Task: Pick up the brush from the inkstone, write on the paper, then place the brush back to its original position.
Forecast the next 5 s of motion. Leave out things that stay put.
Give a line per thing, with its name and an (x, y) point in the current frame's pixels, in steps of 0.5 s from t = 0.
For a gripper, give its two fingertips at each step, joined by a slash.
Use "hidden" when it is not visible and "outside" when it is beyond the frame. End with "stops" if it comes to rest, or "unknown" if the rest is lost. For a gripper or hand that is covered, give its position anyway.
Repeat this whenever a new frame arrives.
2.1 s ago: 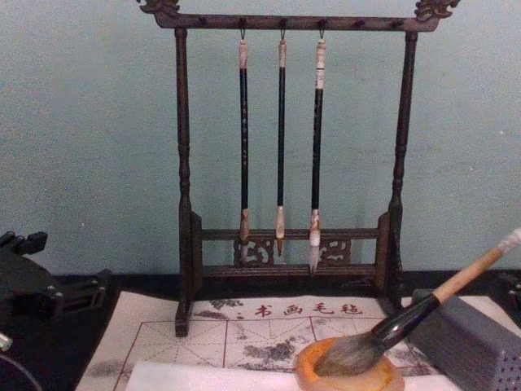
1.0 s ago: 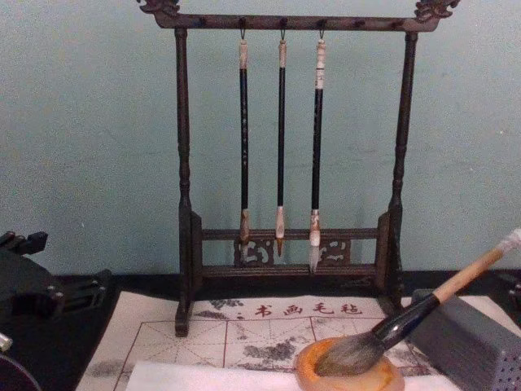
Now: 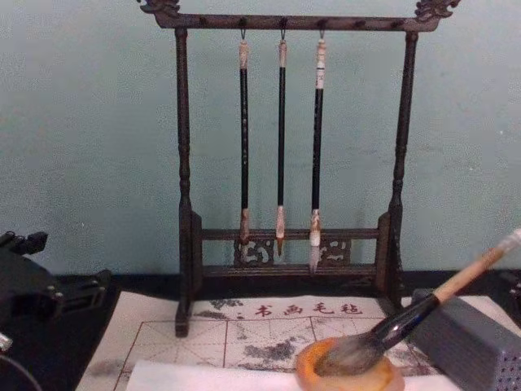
right gripper: (502, 279)/(516, 303) (498, 262)/(519, 287) (492, 244)/(519, 268) (478, 237)/(519, 260) (462, 238)/(510, 256) (451, 235)/(497, 250) (441, 230)/(486, 245) (441, 228)/(486, 243) (445, 228)/(490, 243) (448, 228)/(492, 244) (449, 230)/(493, 244)

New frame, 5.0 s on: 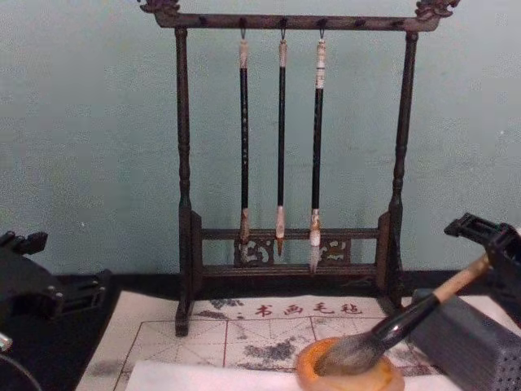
large calligraphy brush with wooden handle: (414, 313) (414, 313) (414, 311) (414, 301) (416, 271) (420, 245) (418, 236) (419, 237) (436, 257) (462, 285) (450, 308)
right gripper: (449, 230)/(493, 244) (456, 240)/(487, 244) (462, 248)/(475, 251) (461, 235)/(474, 239) (457, 196)/(469, 202) (445, 159)/(453, 166) (430, 141)/(428, 149) (425, 134)/(418, 143) (442, 145)/(433, 156) (467, 164)/(457, 177) (453, 188)/(444, 203)

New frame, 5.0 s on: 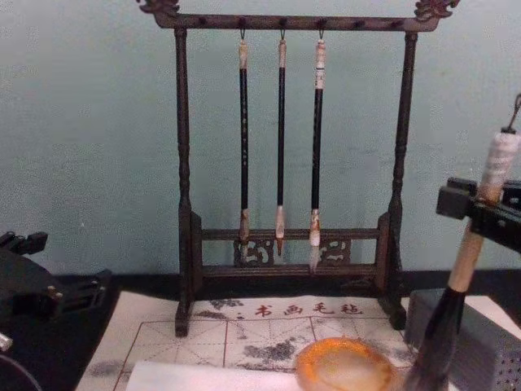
large calligraphy brush with wooden handle: (450, 308) (449, 315) (468, 320) (489, 323) (504, 322) (498, 308) (472, 283) (445, 258) (424, 247) (415, 264) (415, 284)
right gripper: (453, 188)/(444, 203) (452, 197)/(444, 212) (470, 198)/(463, 214) (492, 200)/(484, 217) (508, 197)/(500, 214) (505, 186)/(498, 201) (484, 171)/(482, 182) (463, 156)/(466, 164) (451, 158)/(458, 165) (452, 187)/(464, 193) (456, 213)/(469, 218)

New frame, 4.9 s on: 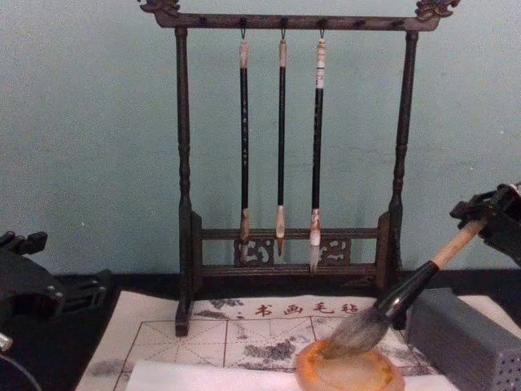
large calligraphy brush with wooden handle: (414, 282) (416, 293) (415, 300) (414, 302) (414, 307) (414, 310) (415, 311) stops
right gripper: (455, 210)/(468, 215) (458, 224)/(471, 227) (458, 232)/(471, 234) (457, 234)/(470, 236) (456, 238)/(470, 240) (454, 236)/(474, 240) (450, 231)/(479, 237) (446, 226)/(485, 235) (442, 220)/(487, 232) (456, 226)/(503, 238) (470, 242)/(519, 259)

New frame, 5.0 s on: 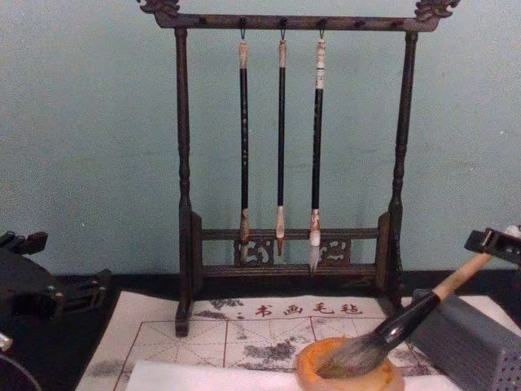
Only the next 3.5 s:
right gripper: (470, 242)/(519, 259) (462, 269)/(519, 290) (458, 290)/(519, 314) stops

